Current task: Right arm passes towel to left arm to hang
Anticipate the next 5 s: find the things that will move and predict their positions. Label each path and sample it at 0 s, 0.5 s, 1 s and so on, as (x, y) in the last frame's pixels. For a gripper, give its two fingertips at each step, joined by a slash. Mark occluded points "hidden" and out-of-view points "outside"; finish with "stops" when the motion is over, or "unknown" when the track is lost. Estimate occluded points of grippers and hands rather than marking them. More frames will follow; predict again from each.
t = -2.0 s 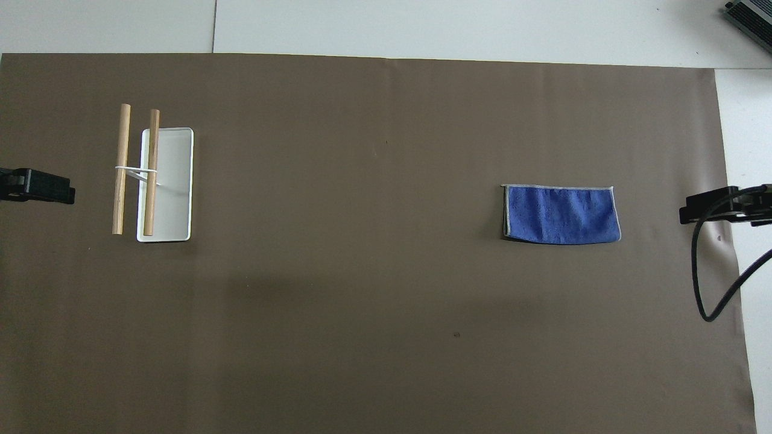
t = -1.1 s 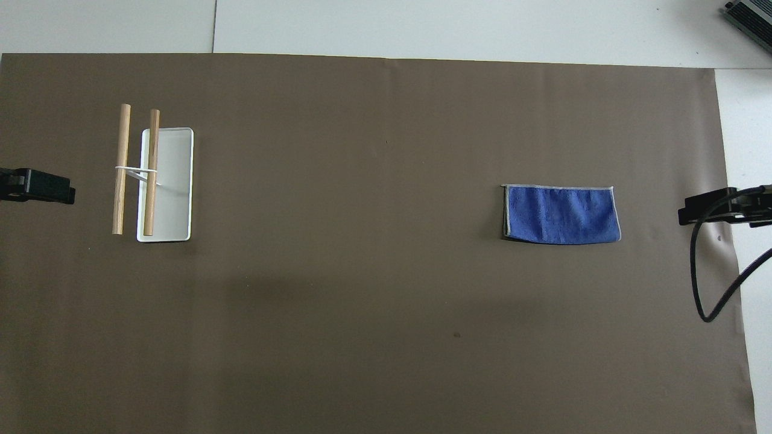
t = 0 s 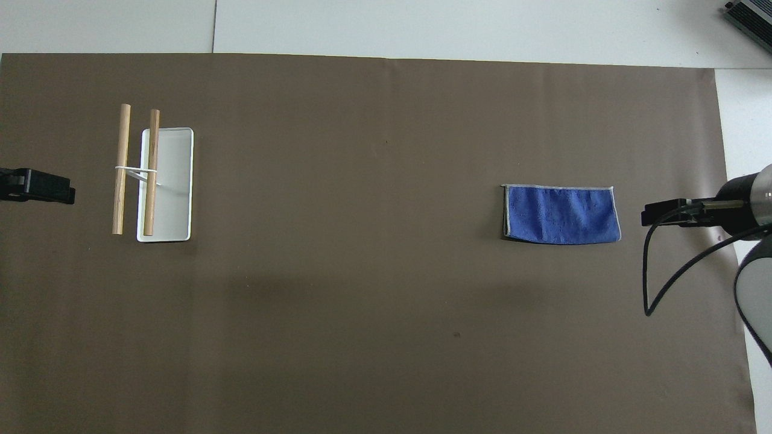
blue towel: (561, 215) (561, 215) (561, 215) (561, 215) (560, 211) (559, 198) (527, 178) (431, 177) (366, 186) (332, 195) (313, 197)
robot's left gripper: (64, 195)/outside (64, 195)/outside (64, 195)/outside (64, 195)/outside (64, 195)/outside (64, 195)/outside (46, 195)/outside (102, 201)/(42, 202) (222, 186)/(180, 213) (274, 150)/(254, 198) (293, 151)/(283, 204)
robot's right gripper: (703, 219)/(644, 218) (638, 210)/(591, 211) (596, 200)/(555, 206) (582, 207)/(543, 212) (568, 208)/(551, 210) (564, 198)/(561, 198) (544, 175)/(542, 175) (442, 176)/(440, 176) (379, 184)/(377, 183) (335, 198)/(333, 197) (318, 194)/(317, 192)

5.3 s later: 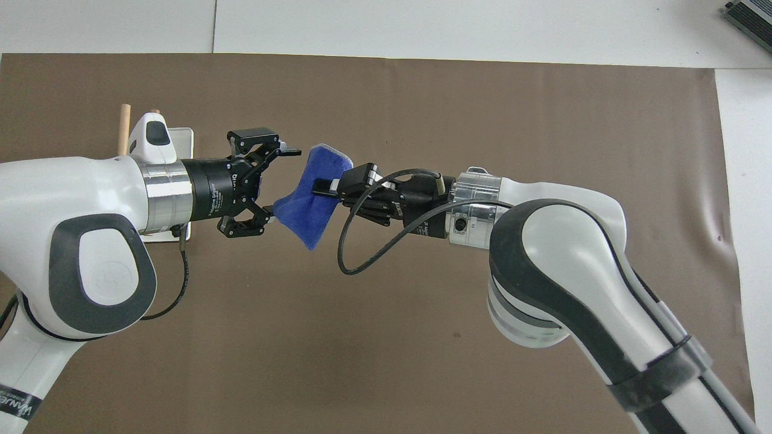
blue towel: (312, 195) (309, 189) (309, 189) (309, 189) (301, 192) (277, 196) (241, 183) (204, 161) (164, 141) (134, 134) (120, 146)
robot's left gripper: (294, 151)/(285, 205) (291, 151)/(283, 205) (299, 155)/(296, 188) (298, 166)/(298, 168) (294, 168)/(294, 170) (270, 166)/(270, 168) (220, 149)/(220, 151) (189, 124)/(190, 125) (139, 106)/(139, 108) (105, 107)/(106, 108) (83, 120)/(84, 120)
robot's right gripper: (316, 190)/(314, 188) (318, 183)/(317, 182) (317, 184)/(315, 183) (316, 184)/(315, 183) (336, 180)/(329, 171) (428, 168)/(388, 164) (501, 158)/(455, 161) (558, 170)/(506, 168) (636, 185)/(578, 180) (727, 197)/(663, 190) (753, 217)/(690, 207)

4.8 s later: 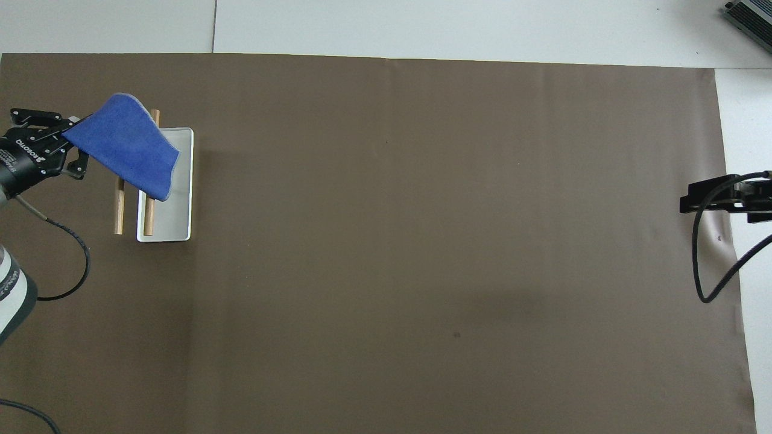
blue towel: (124, 145) (112, 148) (136, 151) (150, 152) stops
robot's left gripper: (92, 117)/(93, 118) (67, 121)/(68, 122) (39, 114)/(62, 131) (14, 106)/(64, 145) (21, 96)/(61, 146) (94, 90)/(93, 146) (194, 135)/(164, 181) (222, 173)/(175, 207) (164, 193)/(102, 197) (139, 203)/(72, 203) (100, 200)/(32, 204)
robot's right gripper: (748, 214)/(685, 205) (769, 217)/(703, 207) (765, 216)/(699, 210) (762, 216)/(696, 210) (760, 216)/(694, 211) (759, 216)/(693, 211) (753, 216)/(687, 211) (752, 216)/(686, 211) (752, 216)/(686, 211) (748, 215)/(682, 211) (740, 217)/(674, 211)

